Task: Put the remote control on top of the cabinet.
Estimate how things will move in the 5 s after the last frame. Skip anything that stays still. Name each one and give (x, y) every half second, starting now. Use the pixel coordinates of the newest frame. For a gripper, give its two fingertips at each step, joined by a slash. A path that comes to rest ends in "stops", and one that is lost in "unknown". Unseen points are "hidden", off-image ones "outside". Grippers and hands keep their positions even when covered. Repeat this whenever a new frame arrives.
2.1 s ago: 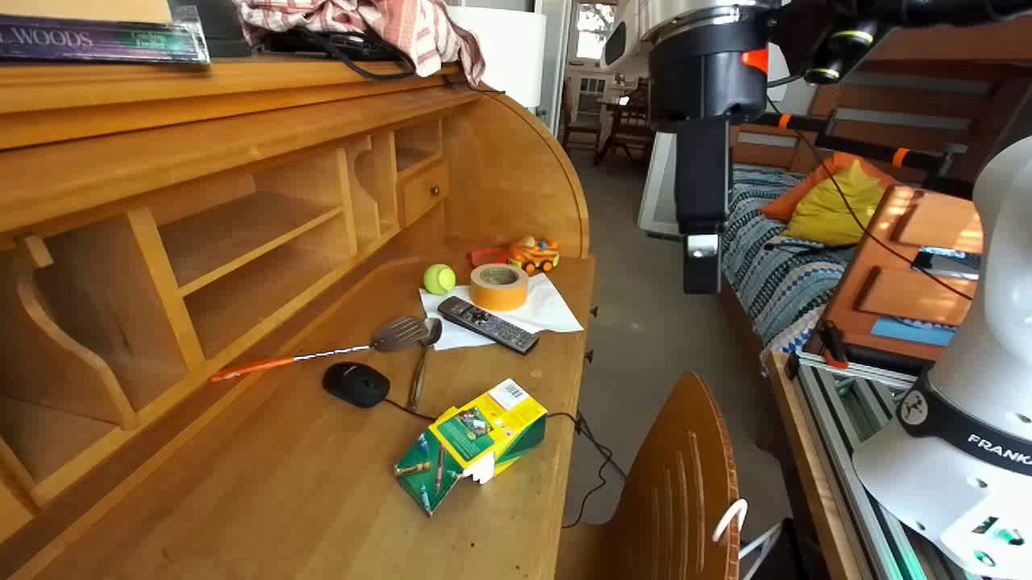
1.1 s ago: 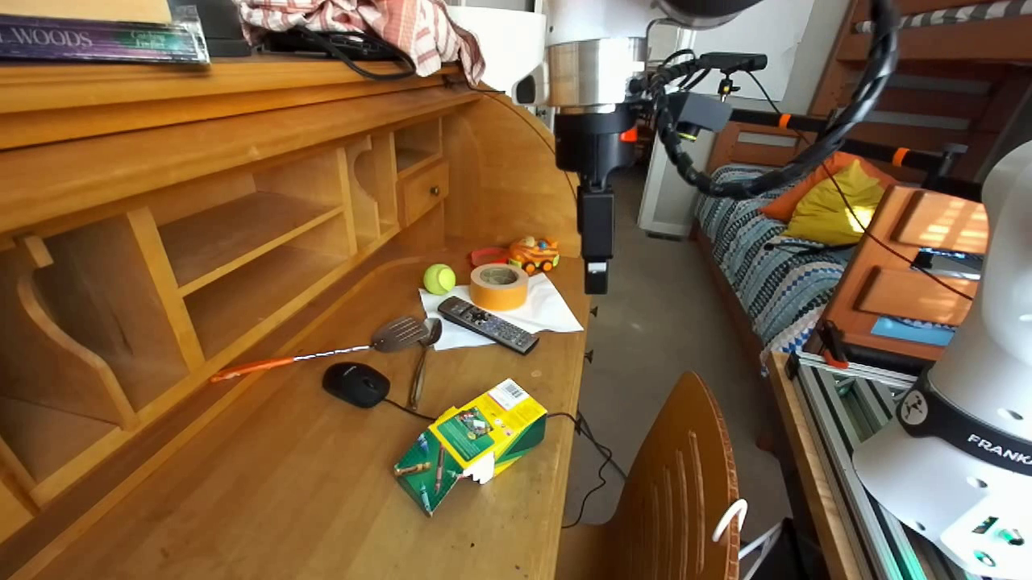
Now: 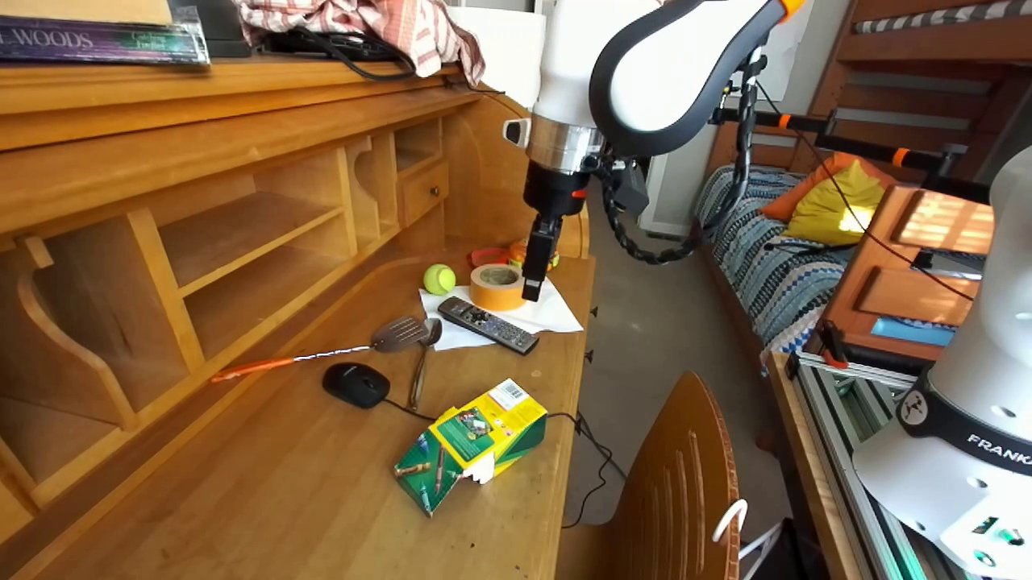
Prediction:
gripper: (540, 267)/(531, 297) (559, 269)/(545, 296) (556, 283)/(540, 311) (544, 291)/(523, 317) (522, 295)/(499, 321) (513, 295)/(490, 321) (504, 305)/(481, 330) (493, 313)/(468, 339) (487, 317)/(464, 342) (480, 323)/(464, 340) (492, 318)/(478, 336)

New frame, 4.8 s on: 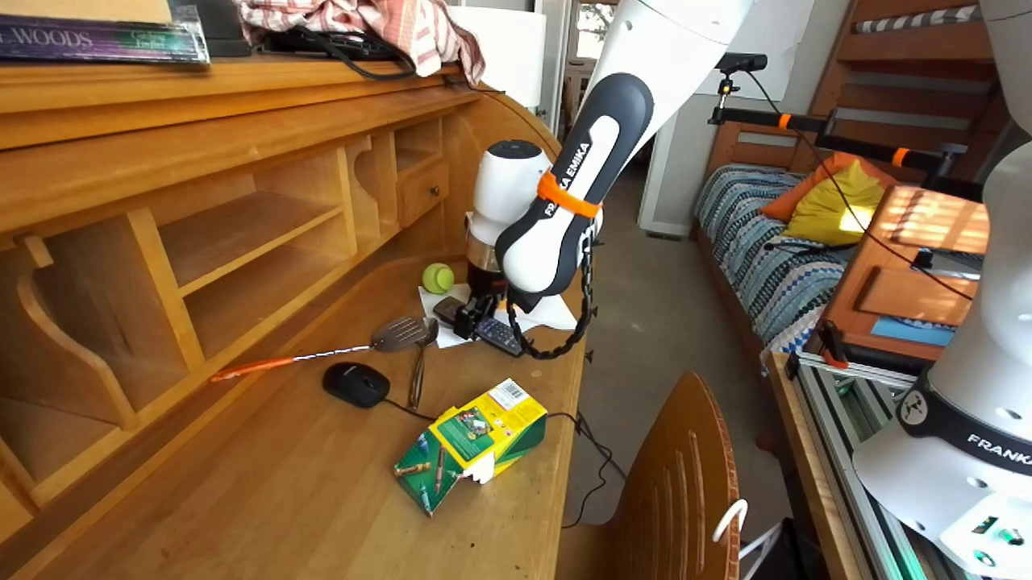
black remote control: (479, 327) (498, 313) (532, 273) (579, 218) (576, 142) (577, 125) (546, 86) (502, 31) (450, 5) (421, 2) (364, 9)
gripper: (486, 321)/(471, 339) (497, 309)/(484, 327) (527, 273)/(526, 293) (567, 219)/(581, 235) (568, 142)/(588, 159) (565, 124)/(587, 140) (536, 94)/(559, 111) (468, 17)/(505, 33) (426, 13)/(467, 25) outside/(436, 14) (343, 11)/(392, 35)

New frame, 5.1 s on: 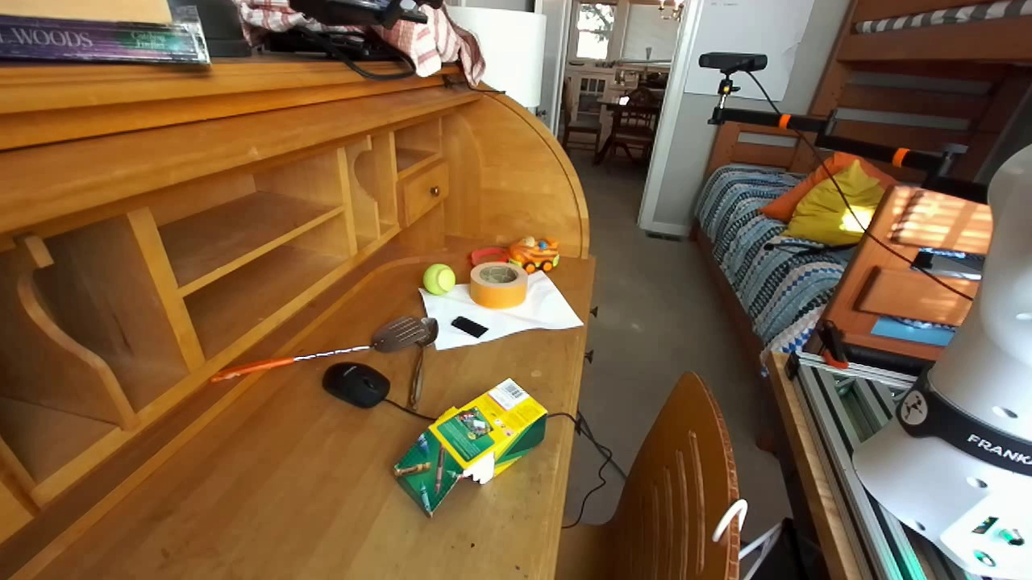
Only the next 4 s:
black remote control: (356, 10) (337, 13) (297, 22) (277, 32) stops
gripper: (336, 10)/(385, 34) (325, 11)/(375, 37) (280, 26)/(331, 53) (249, 28)/(297, 56) (239, 29)/(292, 58) outside/(308, 24) outside outside outside

